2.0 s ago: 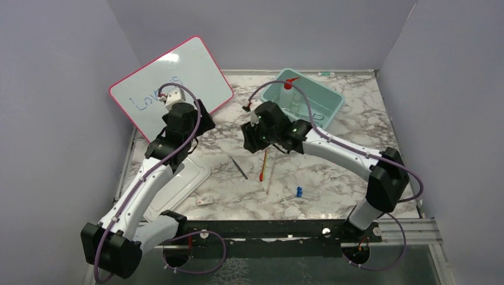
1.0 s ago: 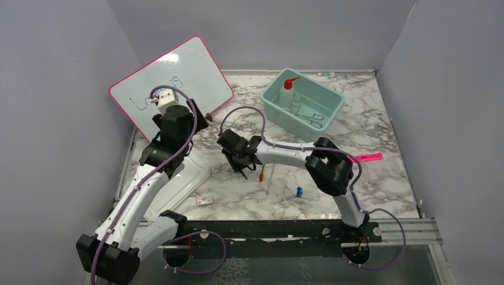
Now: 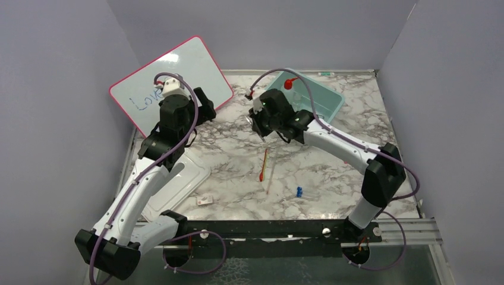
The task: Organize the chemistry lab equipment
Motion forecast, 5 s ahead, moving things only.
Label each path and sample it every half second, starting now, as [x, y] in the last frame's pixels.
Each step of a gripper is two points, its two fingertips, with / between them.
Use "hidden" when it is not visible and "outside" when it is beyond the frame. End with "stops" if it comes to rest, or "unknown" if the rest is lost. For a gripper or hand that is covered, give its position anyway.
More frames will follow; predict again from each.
metal tweezers: [256, 129] [296, 102] [302, 109] hidden hidden hidden hidden hidden hidden hidden hidden
thin clear pipette: [271, 173] [271, 173] [271, 173] [271, 173] [271, 173] [271, 173] [271, 173] [271, 173] [271, 173] [274, 142] [284, 89]
robot's left gripper: [190, 109]/[211, 102] [197, 107]/[218, 102] [204, 111]/[225, 107] [213, 114]/[232, 110] [218, 116]/[237, 112] [221, 123]/[238, 120] [205, 120]/[224, 117] [205, 125]/[224, 122] [204, 125]/[224, 122] [202, 118]/[223, 115] [201, 112]/[223, 109]
robot's right gripper: [254, 128]/[254, 128] [298, 91]/[298, 91] [299, 105]/[299, 105] [293, 114]/[294, 114] [290, 110]/[294, 106] [285, 98]/[291, 95] [269, 150]/[277, 150] [270, 171]/[276, 172] [271, 172]/[271, 172] [267, 147]/[267, 147] [287, 91]/[287, 91]

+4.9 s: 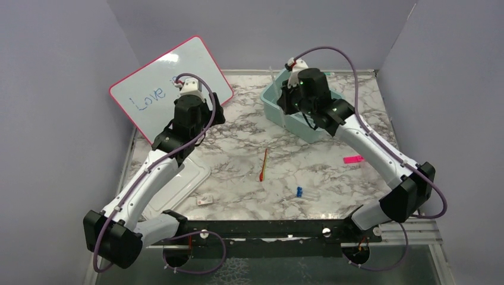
thin clear pipette: [278, 97] [303, 69] [303, 83] hidden hidden hidden hidden hidden hidden hidden hidden
red and yellow lab spoon: [263, 165] [263, 165] [263, 165] [263, 165] [263, 165] [263, 165] [263, 165] [263, 165] [263, 164] [262, 161] [278, 108]
robot's left gripper: [200, 111]/[221, 108] [207, 111]/[228, 108] [214, 107]/[234, 105] [220, 110]/[239, 108] [220, 110]/[240, 108] [210, 106]/[231, 105] [200, 114]/[222, 111] [199, 118]/[221, 115] [201, 119]/[223, 116] stops
robot's right gripper: [280, 101]/[280, 101] [307, 70]/[307, 70] [303, 90]/[303, 90] [291, 115]/[291, 115] [289, 110]/[292, 108] [269, 109]/[274, 107] [262, 150]/[271, 149] [256, 162]/[269, 163] [260, 167]/[265, 167] [262, 163]/[263, 163] [276, 110]/[276, 110]

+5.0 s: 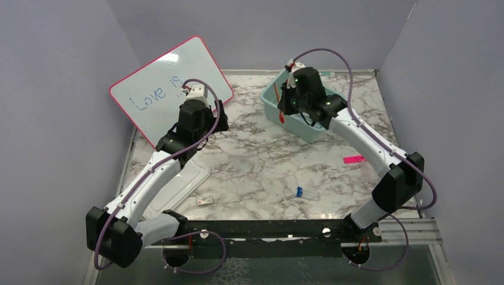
robot's left gripper: [205, 118]/[226, 116] [213, 117]/[234, 115] [216, 115]/[236, 114] [217, 112]/[237, 111] [196, 95]/[220, 93] [170, 87]/[197, 83] [168, 95]/[195, 91] [186, 109]/[211, 106] [204, 118]/[225, 116] [207, 118]/[229, 116] [209, 119]/[229, 116]
robot's right gripper: [280, 106]/[280, 106] [304, 96]/[305, 96] [297, 116]/[299, 114] [295, 105]/[302, 102] [258, 127]/[266, 119] [220, 179]/[229, 169] [231, 171]/[243, 164] [283, 177]/[297, 174] [302, 188]/[314, 188] stops

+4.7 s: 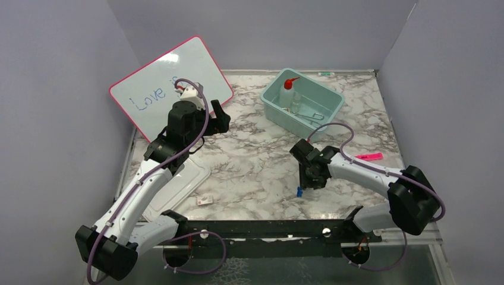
blue-capped test tube: [308, 190] [308, 188] [305, 182] [296, 169] [285, 154] [274, 139] [268, 143] [266, 147] stops
blue-capped test tube: [308, 194] [308, 195] [305, 199] [302, 206] [299, 210] [296, 215] stops
blue-capped test tube: [307, 197] [307, 198] [304, 203] [298, 212] [294, 220] [290, 228] stops
robot's left gripper: [208, 119]/[229, 117] [209, 119]/[230, 116] [209, 119]/[230, 116] [225, 129]/[243, 128] [256, 140]/[267, 144] [272, 147]/[276, 149] [270, 148]/[270, 149] [268, 148]/[269, 150] stops
robot's right gripper: [304, 187]/[313, 187] [303, 187]/[312, 186] [300, 179]/[304, 178] [297, 154]/[299, 154] [282, 136]/[284, 137] [274, 132]/[275, 133] [267, 135]/[274, 138] [267, 145]/[269, 146] [265, 140]/[270, 141] [263, 144]/[268, 144] [265, 147]/[267, 147]

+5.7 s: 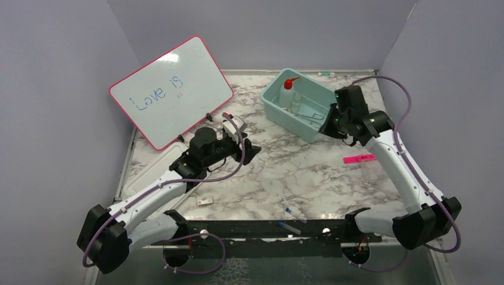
robot's left gripper: [249, 136]/[261, 148] [241, 139]/[255, 149] [240, 140]/[254, 151] [240, 142]/[254, 152] [240, 143]/[254, 153] [240, 143]/[254, 153] [240, 143]/[254, 153] [240, 143]/[254, 153] [241, 143]/[254, 154] [242, 142]/[255, 152] [230, 134]/[247, 139]
robot's right gripper: [322, 131]/[324, 132] [374, 141]/[375, 142] [371, 156]/[373, 157] [372, 153]/[374, 154] [372, 158]/[374, 160] [360, 159]/[362, 160] [344, 154]/[346, 155] [338, 152]/[340, 153] [335, 149]/[342, 153] [332, 146]/[341, 149] [290, 193]/[301, 190]

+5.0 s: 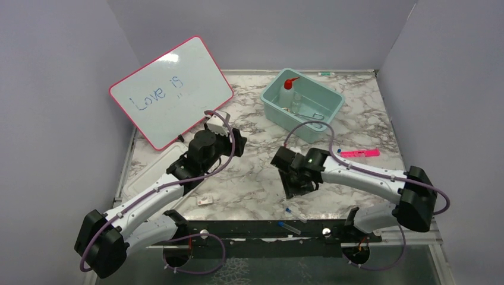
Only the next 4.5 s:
blue-capped test tube: [296, 215] [296, 215] [295, 217] hidden hidden [265, 133] [264, 136] [265, 139] [266, 139] hidden
robot's left gripper: [230, 133]/[246, 138] [218, 132]/[236, 133] [215, 133]/[233, 134] [229, 134]/[246, 137] [259, 135]/[268, 141] [267, 140]/[268, 141] [267, 137]/[268, 139] [267, 142]/[268, 143] [264, 137]/[269, 148] [252, 138]/[263, 151]
robot's right gripper: [289, 196]/[300, 193] [289, 217]/[299, 212] [291, 215]/[294, 213] [279, 172]/[281, 171] [266, 128]/[268, 128] [263, 130]/[266, 130] [263, 133]/[269, 133] [267, 135]/[272, 136] [270, 134]/[272, 134] [324, 144]/[326, 145]

